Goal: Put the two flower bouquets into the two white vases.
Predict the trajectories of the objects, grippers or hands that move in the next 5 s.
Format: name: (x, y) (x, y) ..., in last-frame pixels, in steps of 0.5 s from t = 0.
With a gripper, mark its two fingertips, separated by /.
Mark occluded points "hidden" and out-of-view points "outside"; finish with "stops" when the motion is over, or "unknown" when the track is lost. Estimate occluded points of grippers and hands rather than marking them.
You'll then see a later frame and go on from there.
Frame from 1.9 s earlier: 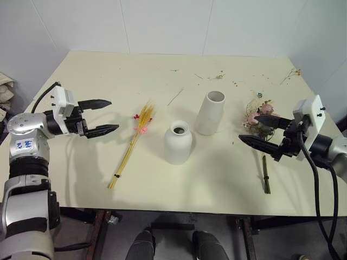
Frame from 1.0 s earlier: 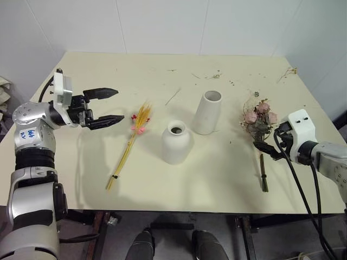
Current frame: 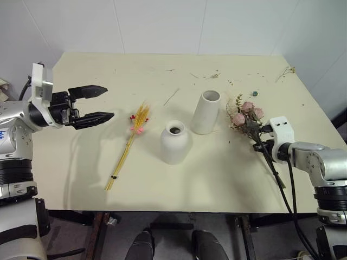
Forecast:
pink rose bouquet: (253, 130) (266, 62) (238, 32) (219, 15) (221, 15) (221, 12) (213, 18) (211, 26) (217, 34) (206, 42) (199, 53)
left gripper: (108, 89)/(114, 114) (116, 84)/(121, 108) (117, 86)/(123, 110) (116, 86)/(122, 111) (115, 86)/(121, 111) (116, 85)/(123, 110) (117, 85)/(124, 110) (117, 85)/(124, 110) (117, 85)/(124, 109) (116, 85)/(124, 109) (118, 90)/(128, 110)
right gripper: (253, 142)/(257, 138) (267, 81)/(271, 79) (232, 47)/(238, 46) (209, 27)/(215, 26) (210, 28)/(216, 27) (212, 21)/(218, 20) (204, 32)/(211, 31) (200, 45)/(210, 44) (201, 58)/(217, 58) (206, 71)/(228, 62) (219, 113)/(237, 93)

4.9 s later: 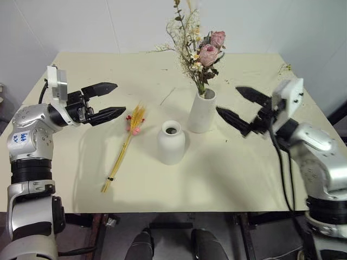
pink rose bouquet: (198, 53) (199, 53) (199, 53) (199, 54) (199, 54) (205, 53) stops
yellow wheat bouquet: (128, 141) (130, 140) (130, 140) (131, 140) (130, 138) (133, 129) (122, 44) (138, 29) (158, 36) (176, 44) (184, 56)
left gripper: (118, 86)/(126, 108) (119, 107)/(134, 118) (121, 139)/(136, 144) (123, 144)/(134, 148) (123, 147)/(130, 150) (127, 136)/(131, 138) (126, 57)/(131, 59) (146, 40)/(151, 43) (167, 55)/(171, 58) (182, 74)/(185, 76) (189, 89)/(192, 94)
right gripper: (216, 107)/(236, 88) (232, 138)/(242, 114) (233, 137)/(243, 115) (233, 136)/(243, 114) (233, 135)/(243, 114) (233, 134)/(244, 113) (232, 135)/(243, 114) (239, 144)/(246, 118) (241, 144)/(248, 116) stops

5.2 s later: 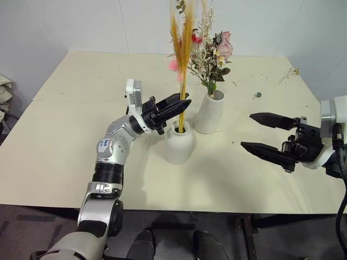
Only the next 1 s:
yellow wheat bouquet: (183, 62) (166, 76) (166, 76)
left gripper: (189, 94)/(191, 101) (165, 99)/(169, 123) (126, 106)/(131, 128)
right gripper: (241, 143)/(249, 116) (245, 141)/(253, 114) (257, 137)/(264, 113)

